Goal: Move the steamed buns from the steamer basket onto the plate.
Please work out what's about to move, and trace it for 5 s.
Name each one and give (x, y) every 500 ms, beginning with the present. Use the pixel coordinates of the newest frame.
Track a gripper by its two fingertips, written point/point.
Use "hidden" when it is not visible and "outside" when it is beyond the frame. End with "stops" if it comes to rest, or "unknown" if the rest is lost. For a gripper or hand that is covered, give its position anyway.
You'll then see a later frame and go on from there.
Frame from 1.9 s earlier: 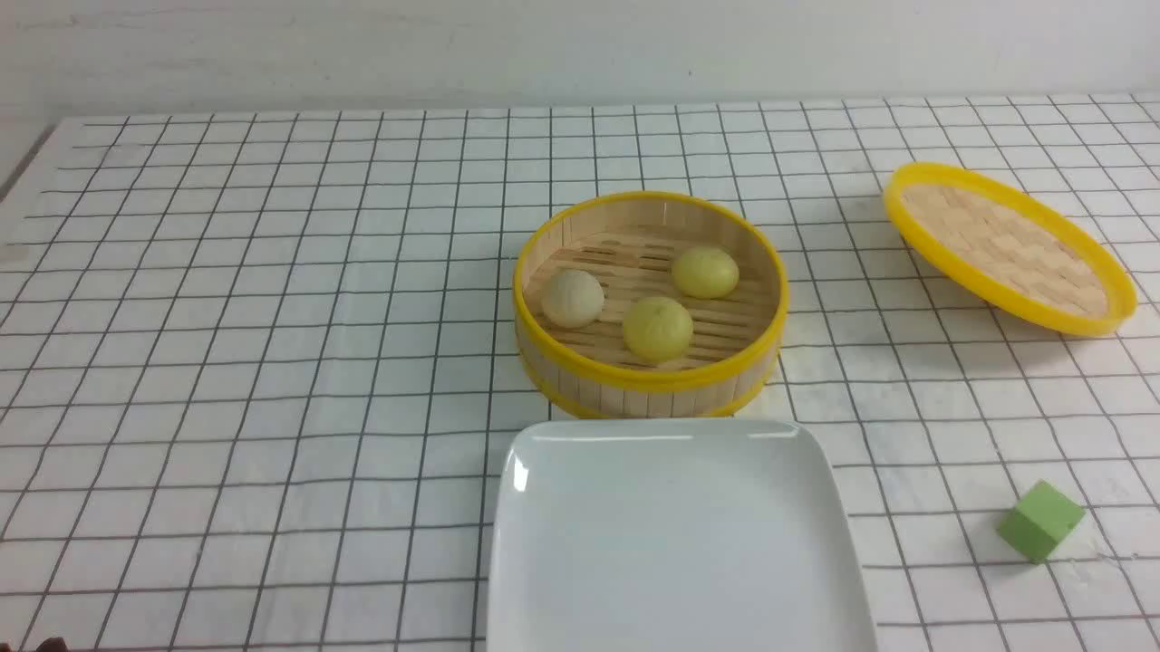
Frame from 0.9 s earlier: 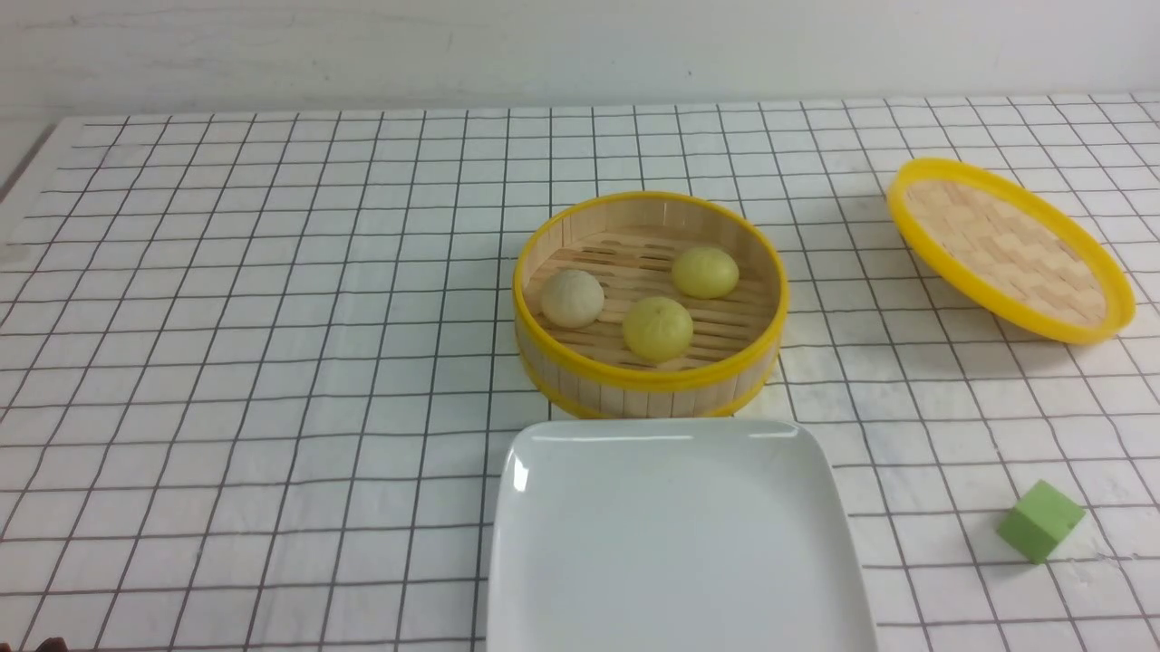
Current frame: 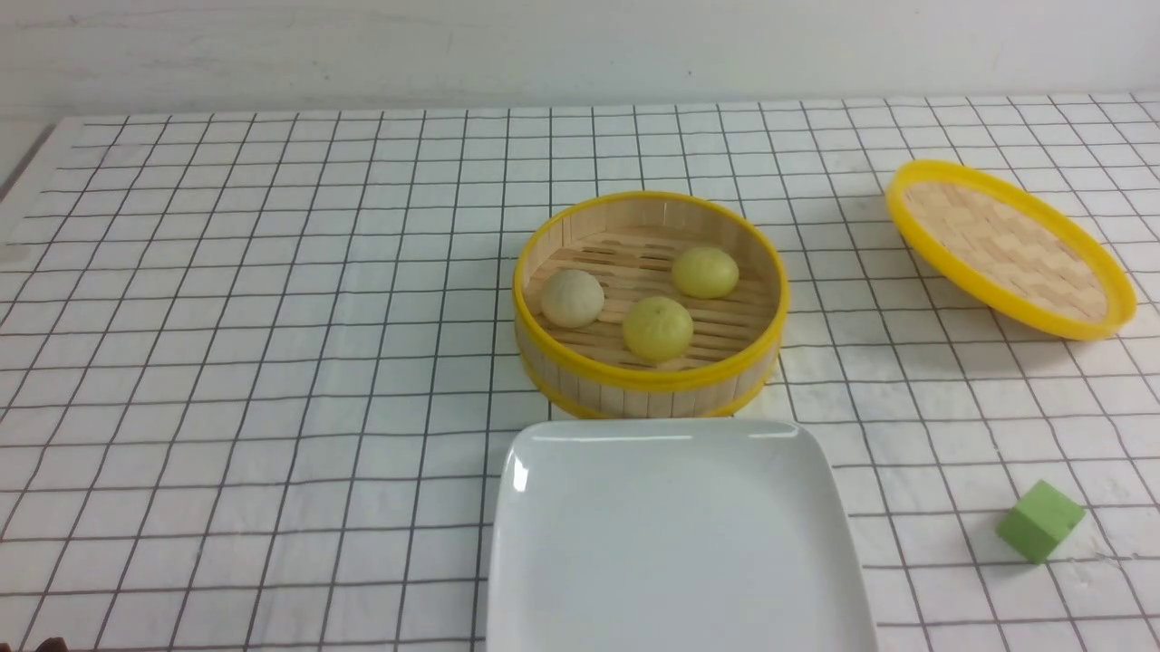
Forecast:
robot's left gripper: outside outside outside outside/(61, 649) (61, 601)/(89, 581) (20, 507)/(71, 506) (89, 389)/(138, 392) (108, 372)/(157, 380) stops
robot's right gripper: outside outside outside outside outside (1097, 245)/(1125, 235) (828, 163)/(843, 156) (714, 158)/(732, 145) (719, 208)/(736, 194) (704, 247)/(720, 235) (698, 268)/(713, 256)

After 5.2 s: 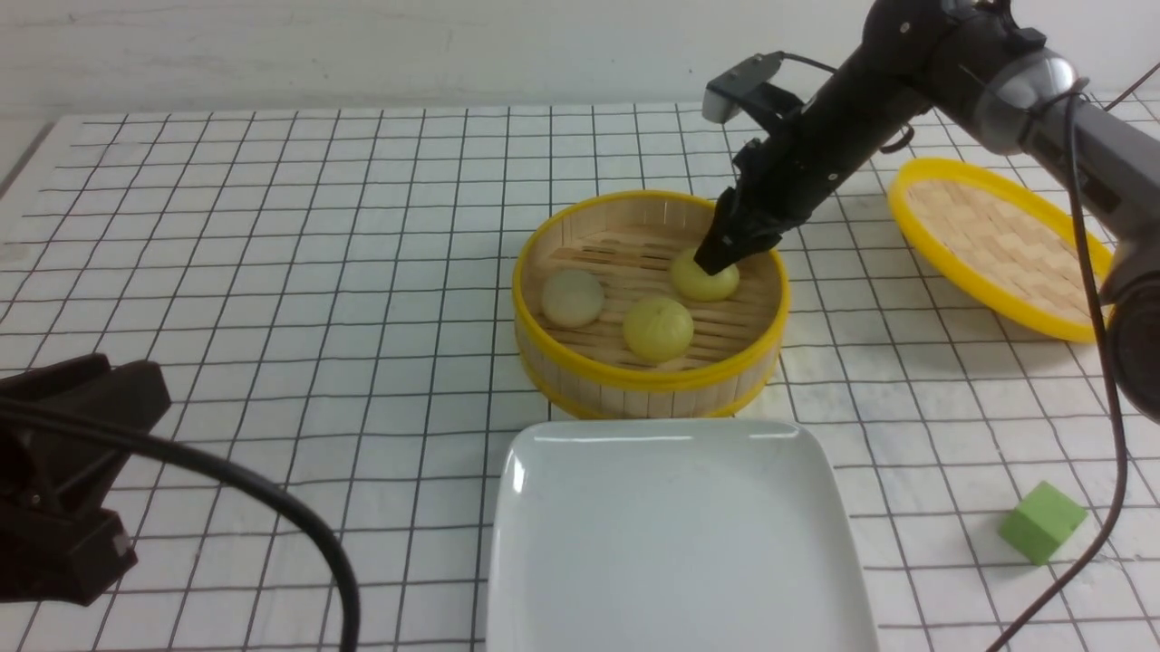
yellow steamed bun: (703, 273) (704, 189) (725, 146) (742, 308) (760, 387) (779, 465) (787, 499) stops
yellow steamed bun: (658, 328) (658, 328) (658, 328) (658, 328) (658, 328) (658, 328) (658, 328) (658, 329) (658, 330) (656, 333) (682, 291)
yellow-rimmed bamboo steamer lid: (1013, 250) (1012, 253) (1008, 258) (1002, 262) (997, 262) (992, 261) (994, 261) (1001, 261) (1008, 261) (1011, 255) (1009, 246)
robot's left gripper: (109, 371)/(157, 380) (109, 371)/(158, 380) (80, 345)/(131, 352) (79, 344)/(130, 351) (84, 347)/(134, 355) (92, 355)/(142, 363) (95, 358)/(145, 366) (95, 358)/(145, 366) (105, 367)/(154, 376) stops
robot's right gripper: (702, 265)/(709, 259) (691, 172)/(691, 172) (741, 61)/(742, 60) (772, 381)/(772, 380) (756, 482)/(757, 481) (771, 474)/(773, 470) (743, 448)/(770, 409) (689, 255)/(716, 227) (657, 312)/(685, 284) (647, 336)/(674, 308) (670, 248)/(671, 246)

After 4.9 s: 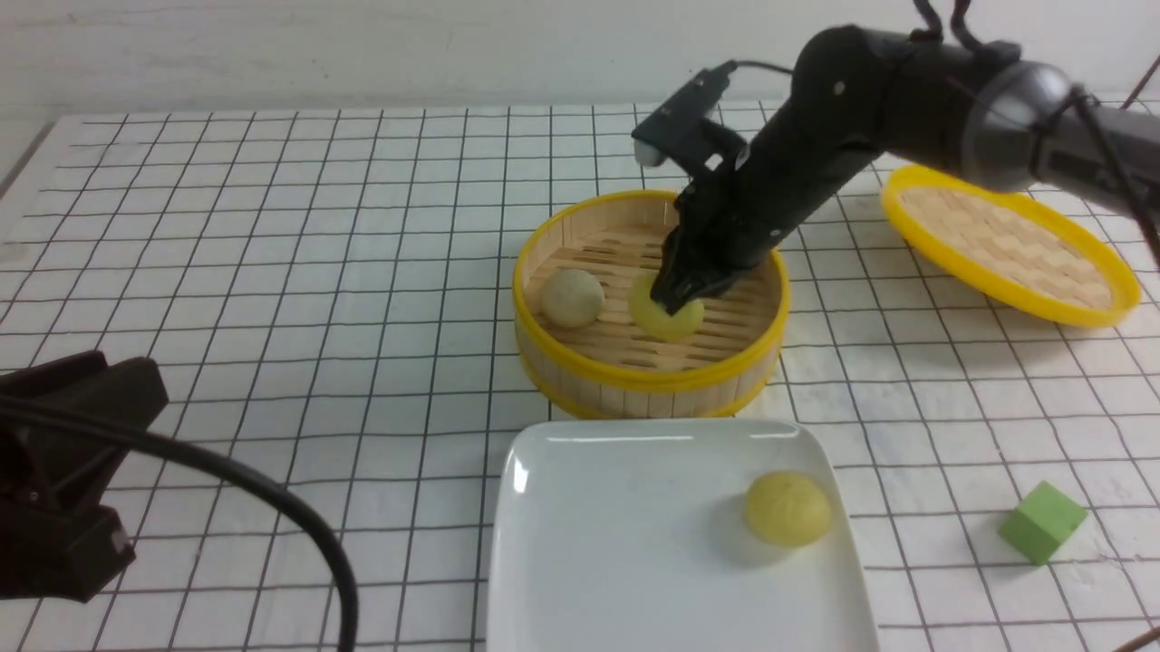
yellow steamed bun: (667, 304) (741, 235) (718, 480) (681, 484) (678, 498) (679, 495) stops
robot's left gripper: (105, 367)/(154, 376) (105, 367)/(154, 376) (107, 370)/(156, 379) (116, 378)/(164, 387) (116, 378)/(164, 388) (152, 341)/(197, 351) (321, 271)/(350, 285) (487, 238)/(516, 263) (525, 240)/(556, 262) (544, 250)/(573, 270) (551, 266)/(579, 287)
robot's right gripper: (662, 295)/(663, 294) (741, 227)/(743, 225) (712, 471)/(713, 469) (676, 476)/(677, 474) (674, 495)/(680, 486) (675, 374)/(702, 325) (839, 372)/(868, 311) (882, 404)/(909, 339) (903, 408)/(928, 340) (894, 466)/(918, 398) (890, 463)/(913, 396)

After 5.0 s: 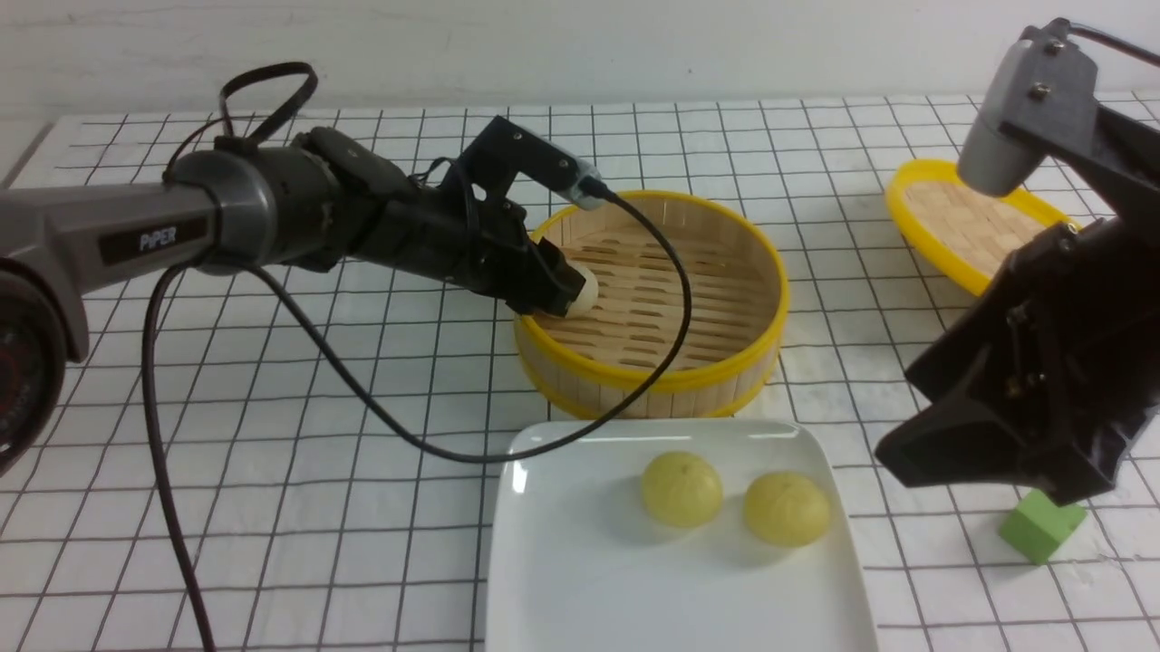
white steamed bun: (569, 290) (578, 244) (561, 264) (576, 481) (562, 512) (570, 497) (572, 511) stops
robot's left gripper: (551, 266)/(579, 287) (574, 225)/(576, 226) (528, 260)/(530, 262) (578, 453)/(580, 455) (569, 500)/(571, 502) (574, 457)/(589, 471) (567, 426)/(623, 473) (360, 96)/(443, 164) outside outside outside
robot's right gripper: (890, 463)/(913, 396) (888, 462)/(911, 397) (885, 459)/(907, 397) (877, 459)/(898, 396) (870, 466)/(888, 402) (871, 469)/(888, 405) (866, 470)/(882, 406) (858, 357)/(886, 294) outside outside outside

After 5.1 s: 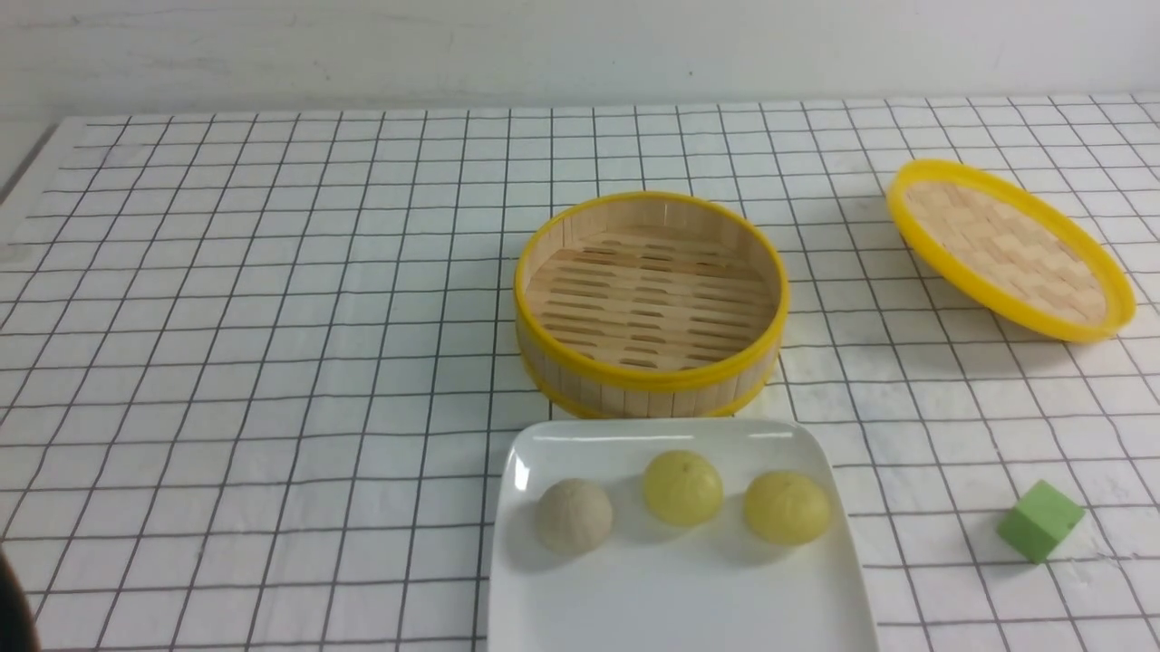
robot's left gripper: outside outside outside outside outside outside/(55, 475) outside/(69, 627) outside outside stops

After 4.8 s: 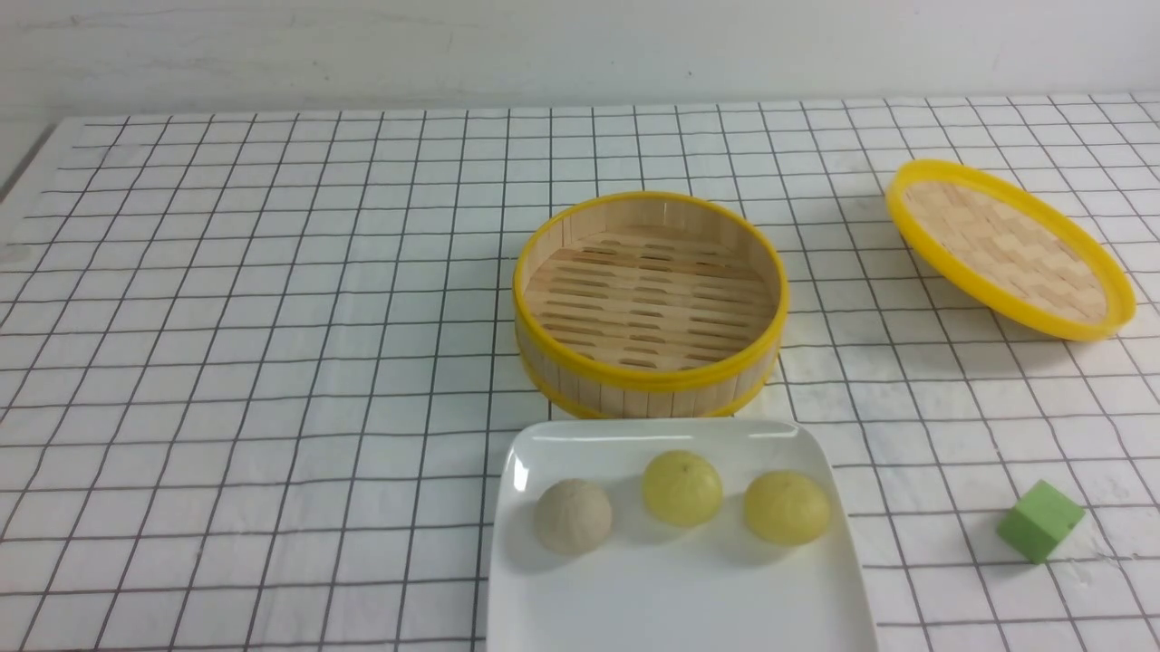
yellow-rimmed bamboo steamer lid: (1010, 250) (1010, 250) (1010, 250) (1010, 250) (1010, 250) (1010, 250) (1010, 250) (1010, 255) (1000, 256) (990, 257) (985, 249)

